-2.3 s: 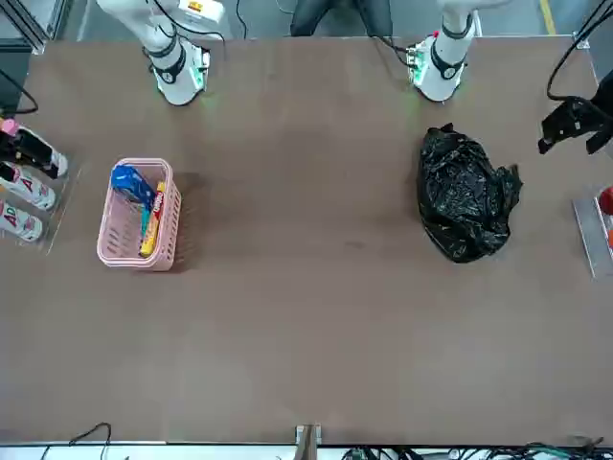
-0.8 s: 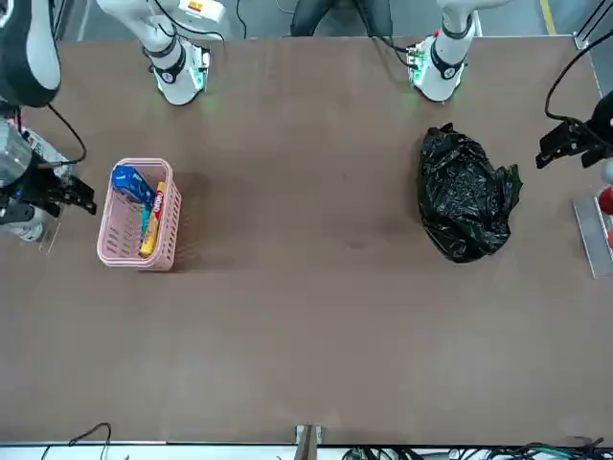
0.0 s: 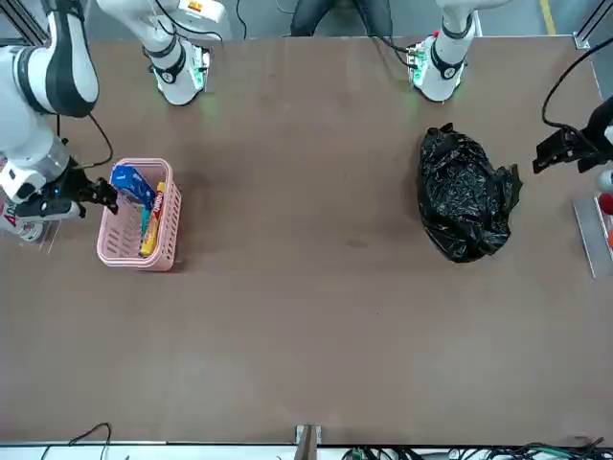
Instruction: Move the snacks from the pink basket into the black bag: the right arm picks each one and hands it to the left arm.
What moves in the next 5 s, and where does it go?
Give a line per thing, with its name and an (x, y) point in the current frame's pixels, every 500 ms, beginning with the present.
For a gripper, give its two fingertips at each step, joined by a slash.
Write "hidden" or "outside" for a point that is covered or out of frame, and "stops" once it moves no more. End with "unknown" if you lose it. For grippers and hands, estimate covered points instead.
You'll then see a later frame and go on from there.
left gripper: (117, 211)/(83, 216) (117, 199)/(85, 203) (118, 186)/(89, 190) (128, 177)/(100, 181) (140, 175)/(112, 180) (140, 175)/(113, 180) (136, 174)/(109, 179) (132, 174)/(106, 178) (134, 175)/(108, 179) stops
right gripper: (535, 172)/(580, 172) (533, 175)/(577, 175) (531, 178)/(575, 178) stops

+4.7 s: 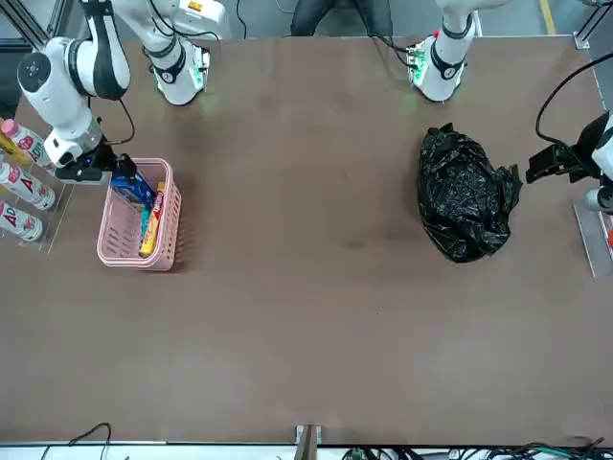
blue cookie box: (133, 187) (133, 187) (133, 187) (133, 187) (133, 187) (133, 187) (133, 186) (131, 184) (124, 180) (114, 174) (114, 169)
left gripper: (136, 176)/(111, 180) (138, 177)/(113, 180) (140, 177)/(116, 180) (139, 179)/(120, 180) (137, 180)/(126, 182) (136, 181)/(129, 182) (135, 181)/(129, 181) (133, 178)/(126, 179) (124, 171)/(117, 174) (113, 163)/(105, 166) (111, 155)/(103, 159)
right gripper: (528, 182)/(572, 181) (528, 182)/(572, 181) (528, 182)/(572, 181) (528, 182)/(572, 181) (528, 182)/(572, 181) (528, 182)/(572, 181) (528, 182)/(572, 181) (528, 183)/(572, 182) (522, 183)/(563, 181) (513, 184)/(548, 180) (503, 185)/(531, 181)

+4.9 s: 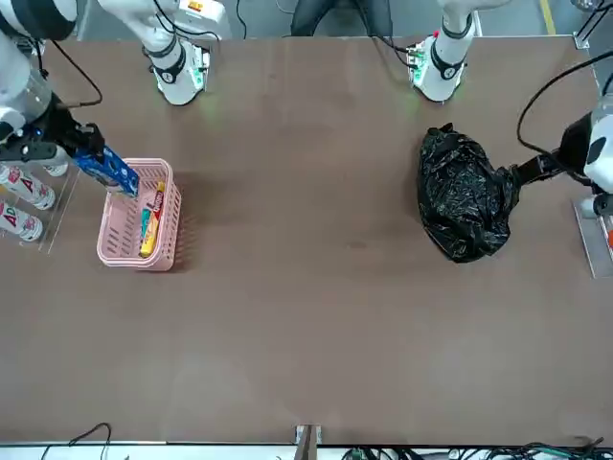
blue cookie box: (105, 170) (151, 166) (194, 170) (234, 175) (270, 176) (301, 171) (326, 162) (334, 163) (346, 156) stops
left gripper: (103, 156)/(96, 160) (140, 151)/(134, 157) (178, 159)/(174, 166) (217, 165)/(213, 172) (253, 165)/(249, 172) (284, 159)/(281, 166) (310, 150)/(306, 157) (320, 151)/(316, 158) (332, 144)/(328, 150) stops
right gripper: (506, 184)/(536, 178) (492, 188)/(509, 194) (484, 185)/(493, 200) (479, 177)/(487, 199) (470, 165)/(477, 196) (452, 149)/(454, 191) (435, 135)/(431, 186) (411, 131)/(407, 184) (383, 141)/(378, 194) (372, 144)/(367, 195) (364, 138)/(358, 184)

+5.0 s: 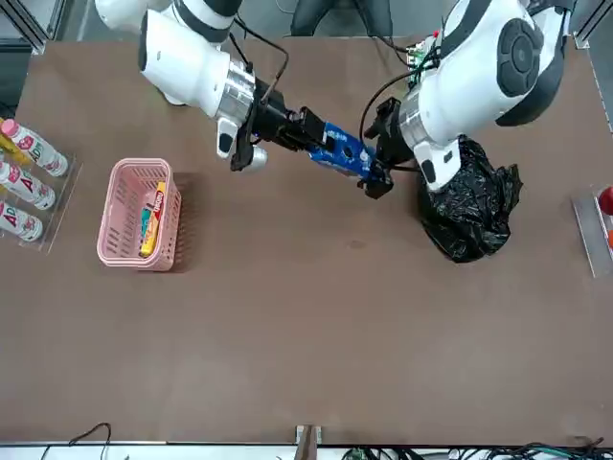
blue cookie box: (348, 153) (349, 149) (375, 162) (402, 174) (429, 187) (453, 190) (461, 186) (465, 191) (464, 203) stops
left gripper: (334, 143)/(330, 149) (336, 140)/(332, 147) (327, 151)/(314, 158) (317, 162)/(296, 170) (307, 173)/(278, 181) (252, 203)/(219, 211) (212, 209)/(180, 213) (174, 211)/(142, 213) (159, 216)/(128, 217) (153, 213)/(124, 215) (151, 214)/(123, 216)
right gripper: (364, 138)/(358, 184) (356, 146)/(351, 170) (383, 158)/(380, 178) (411, 170)/(408, 187) (438, 182)/(436, 195) (460, 186)/(457, 198) (466, 183)/(464, 195) (473, 181)/(469, 203) (483, 179)/(476, 220) (492, 185)/(487, 228) (509, 191)/(516, 210)

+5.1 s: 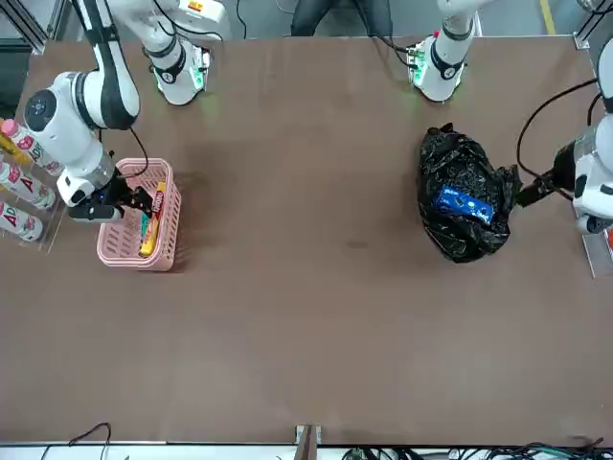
left gripper: (151, 215)/(124, 217) (151, 216)/(125, 218) (154, 219)/(127, 220) (156, 223)/(130, 224) (156, 226)/(132, 226) (157, 223)/(133, 224) (159, 217)/(136, 218) (161, 212)/(139, 212) (163, 211)/(141, 210) stops
right gripper: (513, 192)/(523, 205) (513, 160)/(554, 165) (536, 162)/(582, 161) (533, 157)/(579, 156) (529, 158)/(574, 157) (526, 157)/(571, 157) (528, 158)/(573, 157) (529, 158)/(574, 156) (530, 158)/(575, 156) (529, 157)/(573, 154) (527, 155)/(572, 152)

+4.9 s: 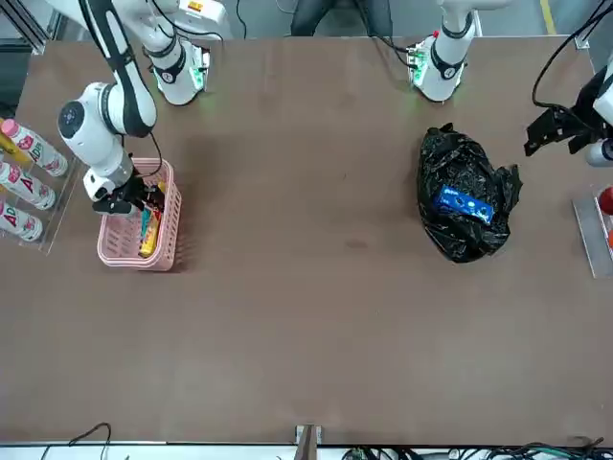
left gripper: (164, 211)/(144, 210) (163, 211)/(147, 212) (162, 211)/(148, 212) (161, 212)/(150, 213) (160, 213)/(153, 213) (161, 212)/(155, 213) (162, 212)/(156, 213) (162, 206)/(157, 209) (155, 205)/(151, 209) (149, 204)/(146, 208) (142, 201)/(140, 206)

